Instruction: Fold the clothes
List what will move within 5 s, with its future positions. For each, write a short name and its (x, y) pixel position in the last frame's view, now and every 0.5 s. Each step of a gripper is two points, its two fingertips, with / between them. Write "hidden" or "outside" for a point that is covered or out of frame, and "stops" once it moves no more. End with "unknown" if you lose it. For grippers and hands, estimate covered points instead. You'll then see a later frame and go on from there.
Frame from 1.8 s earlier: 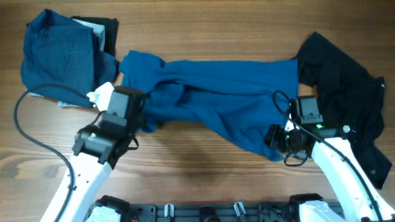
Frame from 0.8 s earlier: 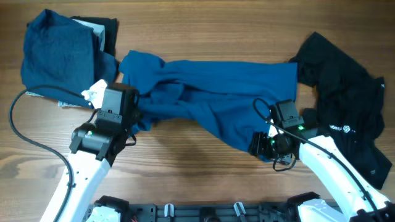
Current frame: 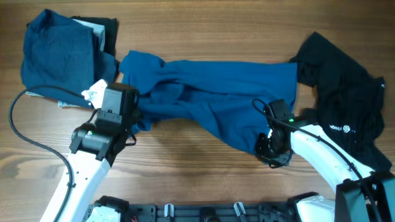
blue shirt: (215, 97) (210, 96) (206, 97) (206, 103) (209, 101) (210, 99) (211, 98) (210, 98) stops
robot's left gripper: (123, 108)/(123, 108) (125, 108)/(125, 108) (122, 117)/(122, 117) (123, 116)/(123, 116) (125, 84)/(125, 84) (129, 76)/(129, 76) (132, 84)/(135, 83) (114, 81)/(142, 72) (116, 72)/(145, 62) (109, 75)/(137, 63) (109, 76)/(137, 65)
robot's right gripper: (257, 157)/(262, 159) (261, 137)/(261, 137) (288, 133)/(288, 133) (303, 132)/(303, 132) (315, 121)/(315, 121) (313, 113)/(313, 113) (308, 108)/(312, 111) (298, 100)/(317, 113) (283, 105)/(304, 114) (279, 114)/(296, 120) (281, 113)/(292, 118)

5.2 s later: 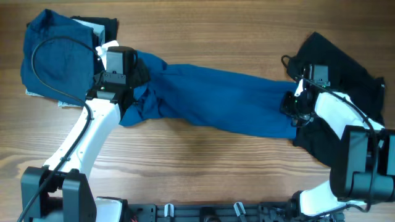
blue shirt: (208, 97) (212, 94) (228, 96) (210, 95) (202, 95) stops
robot's right gripper: (284, 110)/(286, 111) (298, 100)/(298, 101) (312, 90)/(312, 90) (258, 82)/(259, 82) (229, 88)/(247, 88) (217, 95)/(233, 94) (229, 101)/(248, 99) (202, 116)/(220, 110) (218, 97)/(238, 94) (210, 110)/(229, 108) (203, 101)/(222, 100)

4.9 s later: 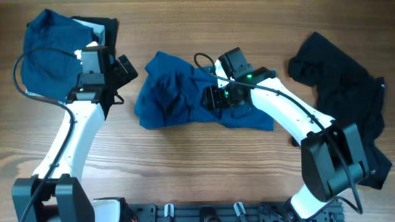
blue shirt: (202, 95) (202, 95) (202, 95) (202, 95) (202, 95) (202, 95) (204, 95) (206, 94) (207, 94) (208, 94) (211, 95)
robot's left gripper: (102, 80)/(128, 65) (127, 80)/(150, 69) (131, 79)/(156, 72) (136, 91)/(157, 87) (146, 95)/(164, 92) (134, 97)/(153, 92) (152, 95)/(170, 93) (166, 90)/(176, 88) (159, 87)/(171, 83) (167, 93)/(181, 92) (173, 92)/(173, 92)
robot's right gripper: (202, 104)/(219, 102) (252, 60)/(274, 64) (264, 72)/(288, 76) (264, 75)/(288, 79) (264, 77)/(288, 81) stops

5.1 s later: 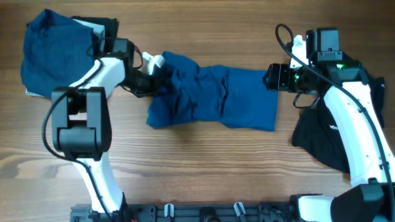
blue shirt: (210, 95) (208, 93) (205, 91) (205, 90) (212, 93) (218, 95) (220, 96) (207, 89) (176, 83) stops
robot's left gripper: (169, 92)/(170, 92) (143, 81)/(143, 81) (162, 81)/(163, 81) (198, 76)/(198, 77) (220, 87)/(221, 87) (222, 81)/(222, 81) (210, 73)/(211, 73) (171, 63)/(171, 64) (131, 62)/(132, 62) (138, 60)/(139, 60) (140, 60)/(141, 60)
robot's right gripper: (264, 79)/(288, 82) (264, 79)/(288, 82) (263, 78)/(287, 81) (263, 78)/(287, 81) (272, 61)/(295, 67) (302, 59)/(303, 59) (268, 89)/(268, 89) (248, 91)/(248, 91) (246, 89)/(246, 89) (231, 88)/(231, 88) (225, 80)/(225, 80)

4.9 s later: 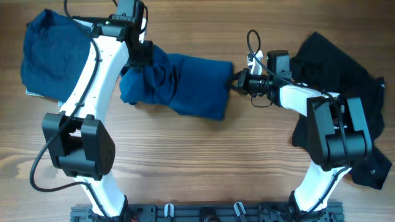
blue shirt: (177, 83) (177, 82) (182, 82) (193, 79) (200, 78) (199, 80) (199, 81) (197, 80) stops
robot's left gripper: (140, 60)/(141, 60) (142, 58)/(143, 58) (148, 54)/(149, 54) (200, 61)/(201, 61) (212, 67)/(214, 68) (196, 63)/(224, 76) (151, 43)/(184, 43) (96, 38)/(129, 27) (95, 38)/(128, 27) (95, 38)/(128, 27) (98, 41)/(130, 30)
robot's right gripper: (225, 81)/(225, 81) (224, 90)/(225, 90) (221, 92)/(221, 93) (221, 93)/(221, 93) (221, 93)/(221, 93) (239, 86)/(240, 87) (259, 57)/(263, 60) (208, 89)/(220, 89) (205, 80)/(216, 79) (191, 73)/(202, 72) (197, 80)/(198, 80)

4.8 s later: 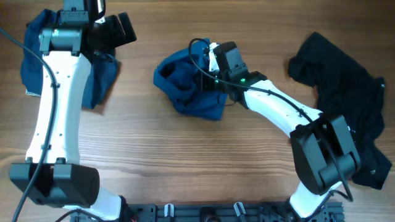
blue shirt: (194, 80) (198, 79) (202, 79) (207, 79) (206, 82) (206, 82) (206, 82) (207, 82) (220, 87) (231, 90) (219, 81)
robot's left gripper: (97, 40)/(129, 29) (98, 41)/(130, 30) (98, 41)/(130, 30) (98, 41)/(130, 30) (104, 44)/(135, 33) (138, 70)/(167, 67) (158, 63)/(183, 69) (175, 78)/(194, 83) (195, 86)/(202, 86) (214, 91)/(214, 91) (190, 78)/(190, 78)
robot's right gripper: (194, 78)/(200, 77) (203, 72)/(203, 72) (245, 68)/(245, 68) (255, 71)/(256, 72) (241, 68)/(259, 70) (234, 62)/(254, 64) (235, 63)/(258, 64) (239, 63)/(262, 65) stops

